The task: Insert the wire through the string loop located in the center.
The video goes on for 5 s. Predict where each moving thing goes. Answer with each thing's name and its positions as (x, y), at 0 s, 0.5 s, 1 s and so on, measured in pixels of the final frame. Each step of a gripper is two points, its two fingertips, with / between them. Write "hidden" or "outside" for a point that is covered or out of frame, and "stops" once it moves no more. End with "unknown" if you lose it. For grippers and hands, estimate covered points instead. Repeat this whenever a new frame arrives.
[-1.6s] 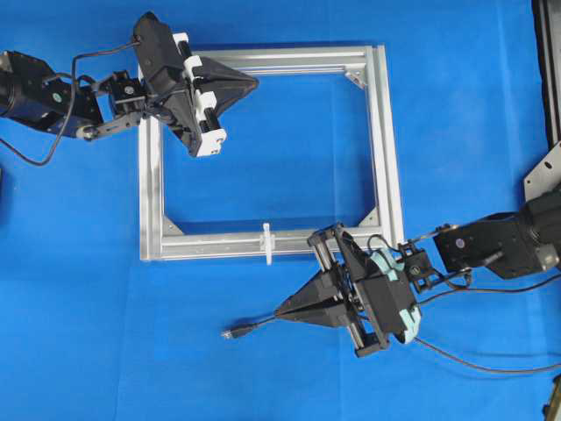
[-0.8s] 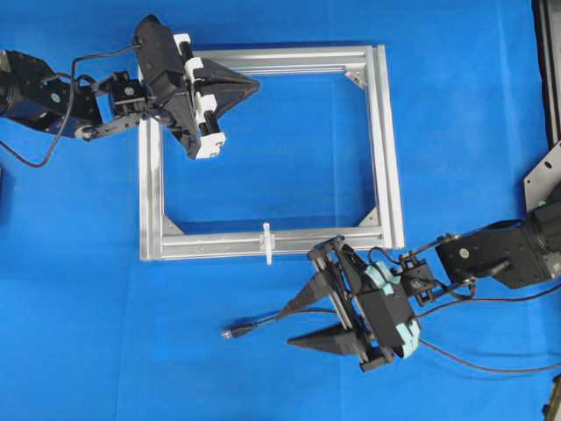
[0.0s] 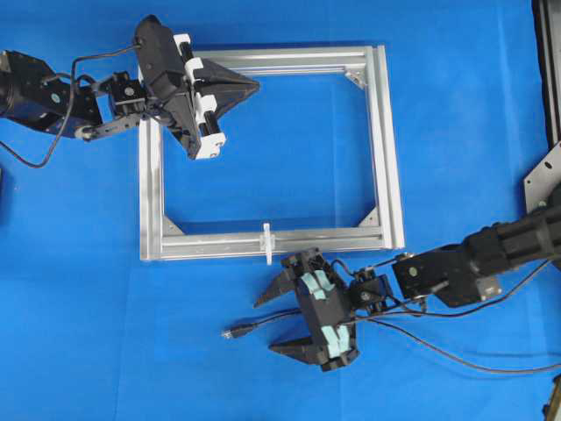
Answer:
black wire with USB plug: (394, 329) (395, 328) (396, 328) (396, 326) (394, 324) (394, 324) (398, 322) (408, 317) (417, 311) (429, 304) (424, 280)
robot's right gripper: (269, 354)/(254, 306) (264, 340)/(257, 313) (265, 322)/(264, 320) (264, 324)/(264, 322) (265, 324)/(265, 322) (265, 325)/(265, 323) (265, 325)/(265, 323) (265, 325)/(265, 323) (295, 314)/(294, 312) (320, 304)/(320, 303) (315, 269)/(315, 267)

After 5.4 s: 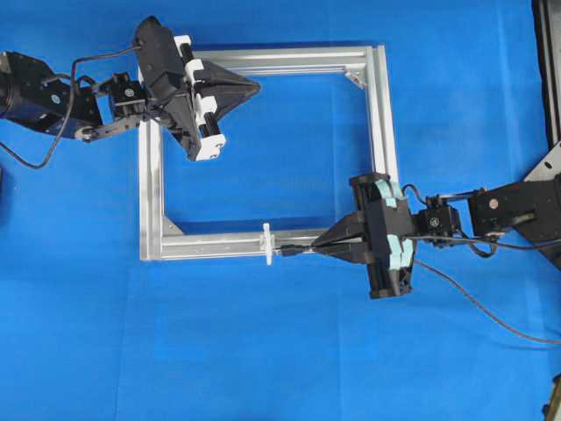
black wire with USB plug: (426, 267) (426, 266) (426, 266) (426, 266) (426, 266) (416, 269) (402, 272) (393, 275) stops
robot's left gripper: (255, 91)/(256, 95) (255, 92)/(256, 95) (255, 92)/(256, 95) (255, 92)/(256, 95) (255, 92)/(256, 95) (255, 91)/(256, 95) (255, 92)/(256, 95) (256, 94)/(257, 97) (256, 96)/(257, 100) (262, 163)/(262, 167) (250, 238)/(250, 242)
robot's right gripper: (315, 250)/(314, 248) (314, 249)/(314, 247) (314, 248)/(314, 247) (314, 248)/(314, 246) (314, 248)/(314, 247) (314, 248)/(314, 246) (288, 251)/(288, 249) (260, 256)/(260, 254) stops

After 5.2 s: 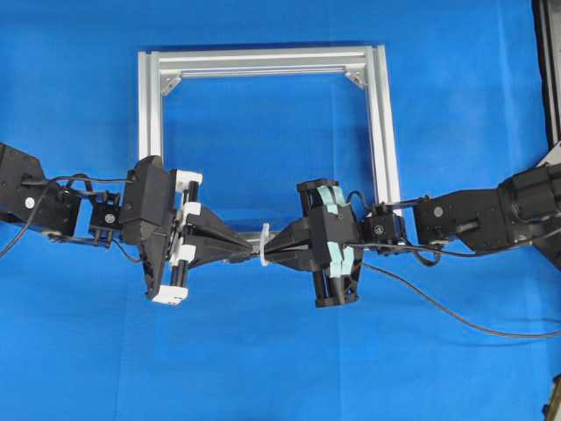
robot's left gripper: (243, 248)/(243, 253) (242, 251)/(242, 256) (243, 230)/(234, 290) (243, 234)/(235, 292) (244, 236)/(237, 294) (244, 236)/(237, 294) (243, 236)/(237, 294) (243, 237)/(237, 293) (240, 259)/(239, 268) stops
robot's right gripper: (261, 256)/(261, 254) (261, 256)/(261, 254) (261, 256)/(261, 254) (262, 257)/(262, 255) (262, 257)/(262, 255) (262, 257)/(261, 255) (261, 257)/(261, 255) (262, 257)/(262, 255) (262, 260)/(262, 258) (264, 261)/(264, 257) (267, 288)/(262, 229)

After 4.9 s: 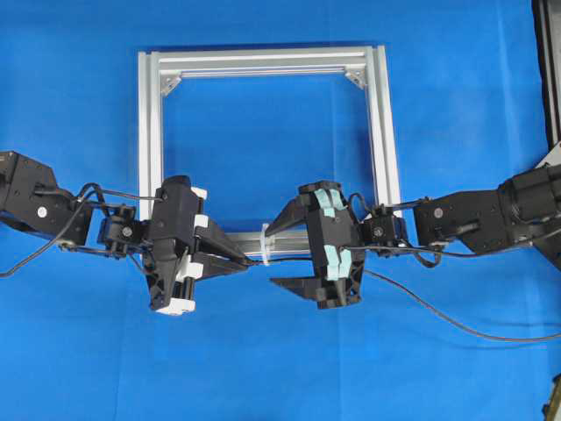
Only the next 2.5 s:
black wire with USB plug: (392, 282) (387, 282) (359, 300) (334, 291) stops
robot's left gripper: (240, 260)/(239, 270) (234, 259)/(233, 269) (175, 246)/(174, 255) (124, 233)/(122, 241) (99, 230)/(97, 239) (98, 228)/(94, 243)

